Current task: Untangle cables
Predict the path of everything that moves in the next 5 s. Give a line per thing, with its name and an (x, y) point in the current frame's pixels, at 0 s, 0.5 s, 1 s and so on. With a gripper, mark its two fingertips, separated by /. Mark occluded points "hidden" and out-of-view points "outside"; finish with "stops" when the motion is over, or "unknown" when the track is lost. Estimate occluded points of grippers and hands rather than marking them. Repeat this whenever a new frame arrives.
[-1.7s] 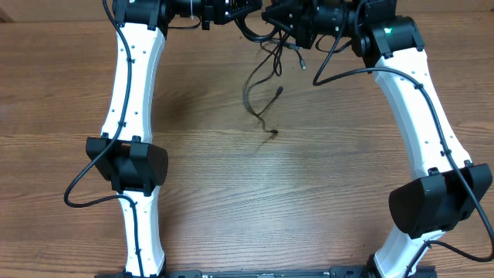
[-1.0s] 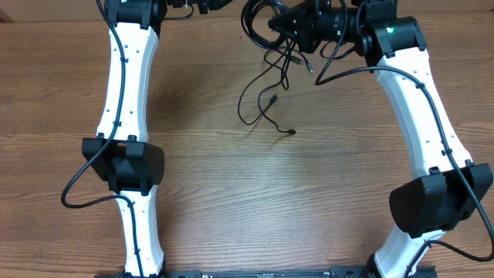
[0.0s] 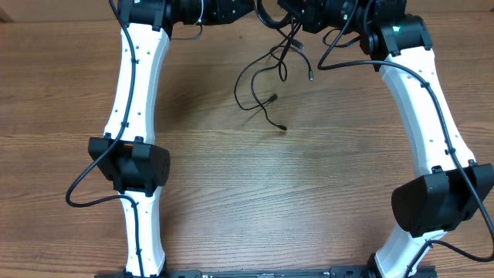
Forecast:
thin black USB cable: (273, 69) (272, 68) (272, 66) (272, 66) (272, 66) (273, 66) (272, 67) (267, 67) (250, 59) (232, 51) (243, 36)
long thick black cable: (279, 22) (282, 20) (283, 19) (281, 19) (283, 19) (284, 19) (282, 20) (279, 21) (271, 20) (263, 20) (265, 20)
short thin black cable: (269, 75) (269, 73) (269, 71) (269, 71) (269, 71) (269, 71) (269, 72) (270, 74) (271, 80) (273, 85) (281, 103)
robot's left gripper: (242, 9)/(250, 7) (237, 1)/(245, 1) (253, 1)/(260, 2) outside outside (255, 1)/(264, 1) outside outside outside outside outside
robot's right gripper: outside outside outside (284, 0)/(284, 0) outside outside outside (283, 3)/(283, 3) (278, 9)/(278, 9) (276, 20)/(276, 20) (299, 53)/(299, 53)

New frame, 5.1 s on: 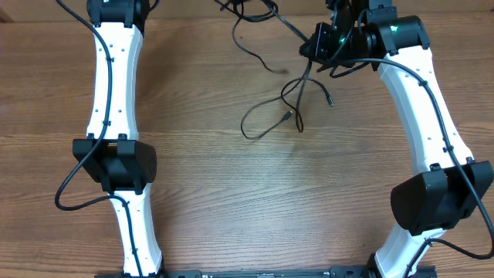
thin black USB cable: (247, 32) (270, 11) (200, 24) (189, 20) (230, 39) (216, 31) (202, 48) (99, 39) (81, 63) (76, 69) (76, 70)
long thick black cable: (266, 20) (305, 32) (353, 70) (376, 89) (373, 86) (372, 86) (371, 85) (370, 84) (370, 84) (361, 82) (348, 77)
short thin black cable: (283, 107) (328, 104) (343, 109) (351, 114) (350, 114) (349, 114) (349, 114) (349, 114) (349, 114) (344, 111) (337, 107)
robot's left gripper: outside outside outside outside outside outside outside outside (23, 29)/(23, 29) outside (21, 84)/(47, 66)
robot's right gripper: (305, 52)/(305, 52) (391, 67)/(392, 67) (408, 68)/(408, 68) (396, 71)/(396, 71) (389, 71)/(389, 71) (385, 71)/(385, 71) (385, 70)/(385, 70) (384, 69)/(384, 69) (383, 69)/(383, 69) (375, 68)/(375, 68) (360, 65)/(360, 65)

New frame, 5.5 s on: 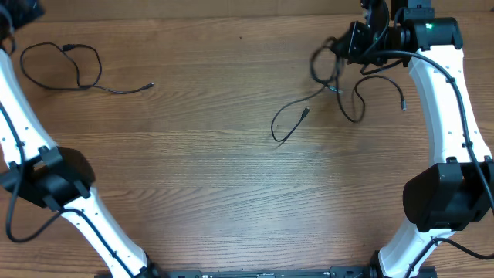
long thick black cable: (330, 68) (303, 51) (289, 42) (281, 41) (281, 40) (280, 35) (276, 28) (269, 22) (272, 23) (250, 19) (228, 16)
short thin black cable: (330, 104) (316, 96) (308, 92) (299, 92) (295, 94) (291, 95) (294, 89) (294, 84) (294, 83) (284, 82) (270, 76)
robot's left gripper: (3, 19)/outside outside (218, 5)/(240, 15) (237, 15)/(256, 29) (260, 26)/(266, 31) (263, 24)/(263, 24) (259, 7)/(260, 7) outside outside outside outside
robot's right gripper: (333, 49)/(333, 49) (305, 32)/(305, 32) (296, 21)/(296, 21) (291, 14)/(291, 14) (289, 12)/(289, 12) (290, 16)/(290, 16) (307, 22)/(327, 31) (291, 18)/(305, 31) (272, 33)/(282, 45) (287, 66)/(294, 71) (275, 50)/(299, 48)

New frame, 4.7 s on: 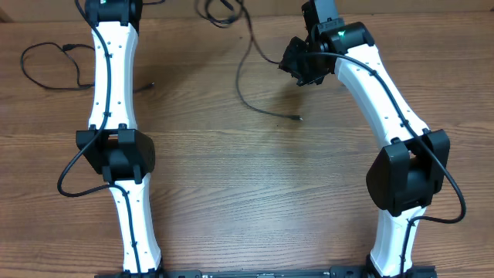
long thick black cable: (228, 14) (227, 18) (238, 17) (250, 15) (222, 22) (209, 29) (238, 27) (293, 24) (314, 33) (284, 36) (255, 39)
short thin black cable: (274, 81) (269, 73) (269, 70) (272, 69) (266, 69) (261, 68) (263, 68) (268, 67) (273, 62) (269, 67) (266, 72)
robot's right gripper: (282, 66)/(293, 73) (267, 50)/(290, 42) outside outside (292, 59)/(299, 62) (302, 42)/(317, 49) (238, 9)/(256, 7) outside (333, 24)/(358, 34) (341, 35)/(365, 48) (248, 57)/(270, 43)

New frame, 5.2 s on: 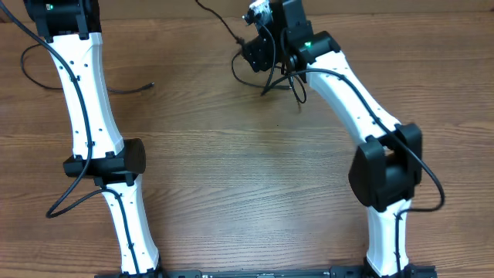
long thick black cable: (241, 40) (239, 40) (238, 40) (239, 40) (245, 36) (324, 48) (347, 45) (344, 41) (256, 38) (212, 41) (217, 48)
short thin black cable: (264, 74) (264, 74) (264, 74) (264, 74) (265, 72) (284, 65) (313, 60) (317, 67) (295, 67) (284, 66) (288, 76)
robot's right gripper: (247, 54)/(269, 39) (246, 66)/(264, 52) (241, 62)/(255, 50) (243, 61)/(255, 51) (251, 54)/(251, 54) (327, 40)/(327, 40) (345, 27)/(345, 27) (370, 33)/(375, 35) (373, 37)/(393, 48) (245, 30)/(275, 37) (255, 60)/(283, 74)

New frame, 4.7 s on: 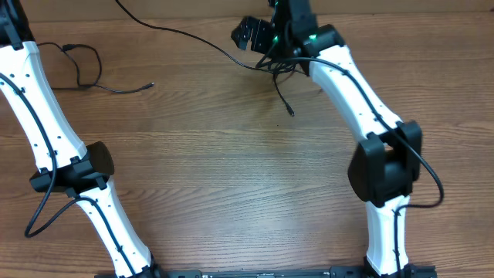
long thick black cable: (212, 43) (220, 51) (218, 46) (218, 46) (232, 46) (310, 51) (322, 55) (179, 62) (139, 63) (147, 71) (143, 86)
short thin black cable: (284, 66) (290, 82) (290, 82) (290, 82) (299, 81) (358, 79) (381, 81) (378, 79) (370, 88) stops
robot's left gripper: outside outside outside outside outside outside outside outside outside outside (193, 66)/(193, 66)
robot's right gripper: (235, 36)/(266, 46) (288, 65)/(314, 82) (313, 60)/(342, 74) (265, 86)/(289, 76) (296, 94)/(296, 94) (371, 89)/(371, 89) (391, 97)/(393, 98) (392, 64)/(392, 64) (355, 53)/(381, 70) (314, 46)/(342, 59) (318, 46)/(346, 60)

